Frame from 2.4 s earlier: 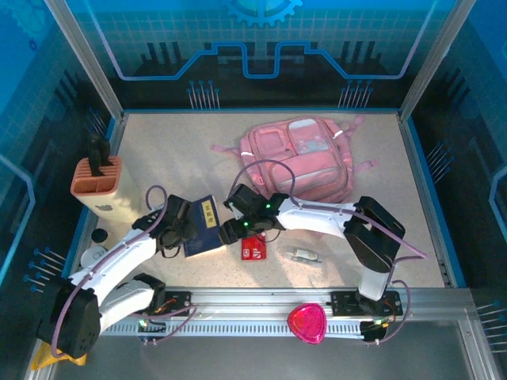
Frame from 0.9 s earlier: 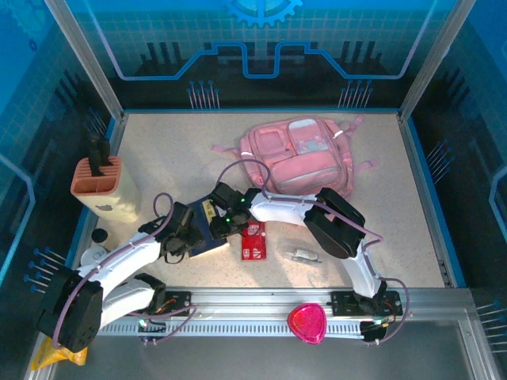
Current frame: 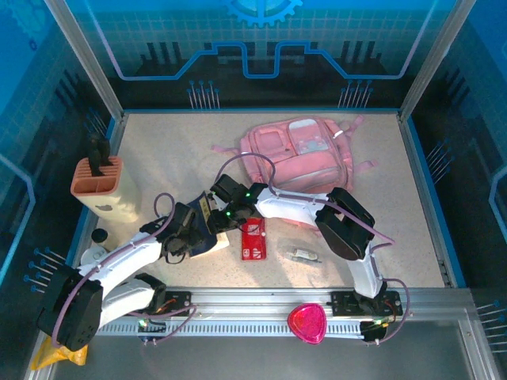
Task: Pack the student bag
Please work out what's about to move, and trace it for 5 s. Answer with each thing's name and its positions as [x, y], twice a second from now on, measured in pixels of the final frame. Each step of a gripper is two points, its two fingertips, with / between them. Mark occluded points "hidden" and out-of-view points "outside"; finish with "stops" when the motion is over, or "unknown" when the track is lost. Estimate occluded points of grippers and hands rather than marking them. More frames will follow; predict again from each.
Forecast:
dark blue book with yellow label: [200, 225] [202, 217] [204, 206] [211, 195] [218, 187] [223, 180] [237, 177] [253, 176] [270, 175] [286, 174] [337, 171]
robot's left gripper: [187, 244]/[197, 238] [187, 244]/[197, 238] [181, 230]/[197, 219] [186, 216]/[202, 201] [207, 201]/[212, 192] [215, 195]/[215, 194] [230, 190]/[231, 189] [232, 189]/[233, 188] [235, 192]/[239, 189] [236, 188]/[248, 187] [282, 182]/[293, 191]
robot's right gripper: [212, 230]/[218, 229] [217, 229]/[218, 229] [213, 220]/[213, 220] [229, 202]/[229, 202] [236, 195]/[236, 195] [241, 193]/[245, 193] [251, 189]/[262, 194] [252, 190]/[257, 193] [262, 191]/[262, 191] [299, 190]/[300, 190] [345, 187]/[345, 188]

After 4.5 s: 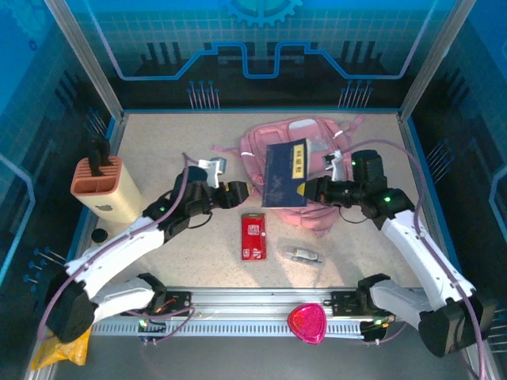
dark blue book with yellow label: [286, 174] [337, 171] [349, 172] [349, 172] [349, 172] [318, 172] [280, 171] [268, 163] [268, 162] [265, 158] hidden
pink backpack: [297, 169] [297, 169] [297, 169] [295, 168] [284, 161] [276, 161] [269, 162] stops
robot's left gripper: [236, 188]/[249, 187] [283, 182]/[294, 191] [305, 185]/[314, 197] [304, 181]/[305, 182] [285, 152]/[286, 152] [266, 134]/[267, 134] [259, 132]/[260, 132] [261, 135]/[262, 135] [260, 136]/[261, 136] stops
robot's right gripper: [300, 190]/[300, 190] [345, 187]/[346, 188] [353, 187]/[355, 188] [353, 187]/[354, 188] [353, 188]/[354, 188] [329, 190]/[330, 191] [289, 185]/[290, 185] [280, 169]/[285, 174] [276, 192]/[283, 194] [275, 183]/[276, 183] [279, 175]/[285, 177]

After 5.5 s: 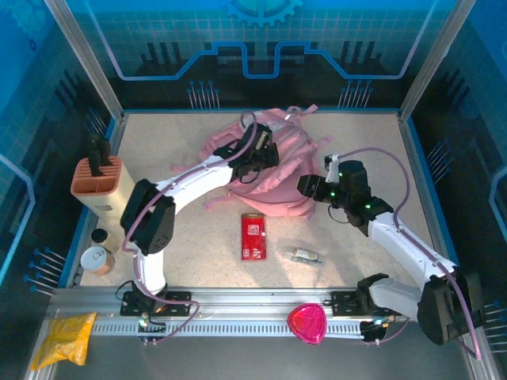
pink backpack: [265, 161] [267, 161] [268, 161] [268, 161] [267, 159] [267, 157] [273, 158] [276, 158] stops
robot's left gripper: [273, 156]/[274, 155] [270, 170]/[285, 165] [225, 192]/[239, 183] [223, 191]/[230, 184] [230, 184]/[230, 184] [242, 189]/[242, 189] [248, 190]/[248, 190] [253, 192]/[253, 192] [256, 192]/[256, 191] stops
robot's right gripper: [299, 181]/[309, 184] [302, 192]/[312, 195] [292, 209]/[303, 211] [288, 218]/[300, 220] [285, 199]/[296, 203] [295, 181]/[311, 186] [271, 211]/[287, 209] [266, 200]/[280, 200] [274, 199]/[284, 199] [275, 200]/[282, 200] [271, 199]/[279, 199]

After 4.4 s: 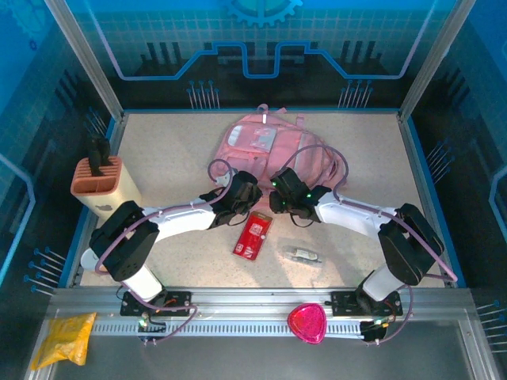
pink backpack: [278, 158] [278, 158] [279, 158] [279, 158] [277, 157] [275, 155] [289, 156] stops
robot's left gripper: [257, 191]/[257, 191] [257, 190]/[258, 190] [259, 190]/[259, 190] [258, 189]/[258, 189] [254, 187]/[255, 187] [246, 179]/[246, 179] [249, 160]/[249, 160] [242, 176]/[248, 169] [263, 202]/[272, 193] [272, 197]/[275, 192] [274, 196]/[274, 196]
robot's right gripper: [275, 200]/[282, 200] [270, 200]/[279, 199] [278, 200]/[283, 200] [277, 199]/[279, 198] [284, 202]/[284, 202] [302, 201]/[302, 201] [295, 206]/[295, 206] [293, 211]/[293, 211] stops

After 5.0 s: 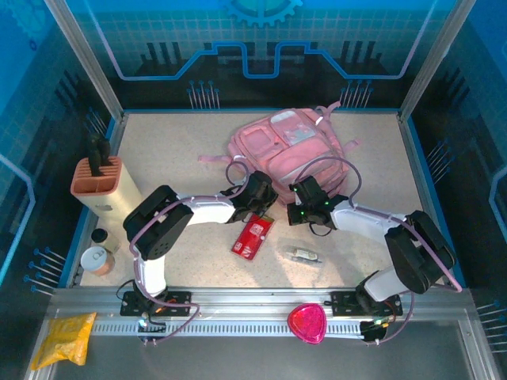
pink backpack: [290, 157] [291, 156] [291, 156] [291, 156] [286, 157] [290, 159] [296, 161] [300, 163] [300, 163] [300, 162] [296, 160]
robot's left gripper: [274, 196]/[274, 196] [276, 196]/[276, 196] [277, 196]/[277, 196] [277, 190]/[278, 190] [266, 182]/[267, 182] [258, 167]/[260, 165] [261, 195]/[271, 186] [272, 207]/[281, 197] [275, 201]/[279, 197] [268, 191]/[268, 191] [252, 178]/[252, 177]
robot's right gripper: [292, 213]/[293, 212] [290, 209]/[295, 209] [292, 207]/[295, 207] [298, 204]/[298, 204] [309, 204]/[309, 204] [297, 207]/[297, 207] [294, 213]/[294, 213] [294, 215]/[294, 215] [294, 216]/[294, 216] [298, 212]/[298, 212] [311, 207]/[311, 207]

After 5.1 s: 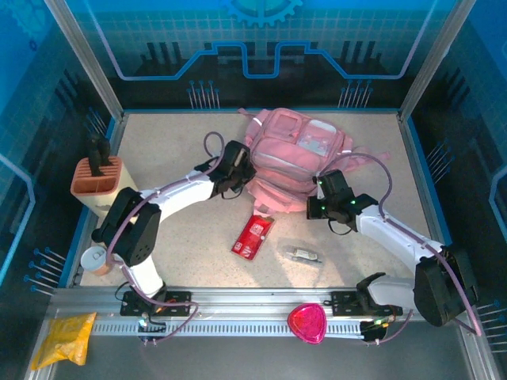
pink backpack: [295, 160] [289, 158] [289, 158] [289, 158] [289, 158] [288, 158] [282, 162] [277, 165] [273, 166] [270, 167] [269, 166]
robot's left gripper: [249, 172]/[249, 172] [233, 161]/[236, 158] [239, 185]/[250, 175] [261, 208]/[272, 196] [268, 206]/[277, 194] [270, 198]/[270, 198] [237, 191]/[237, 191] [226, 193]/[229, 189] [250, 193]/[261, 186] [275, 204]/[286, 199] [269, 210]/[279, 206]
robot's right gripper: [311, 206]/[311, 206] [285, 207]/[285, 207] [285, 209]/[285, 209] [284, 210]/[284, 210] [284, 211]/[284, 211] [288, 208]/[288, 208] [302, 206]/[302, 206] [295, 210]/[301, 210] [299, 189]/[312, 195] [296, 184]/[309, 193] [300, 185]/[307, 191]

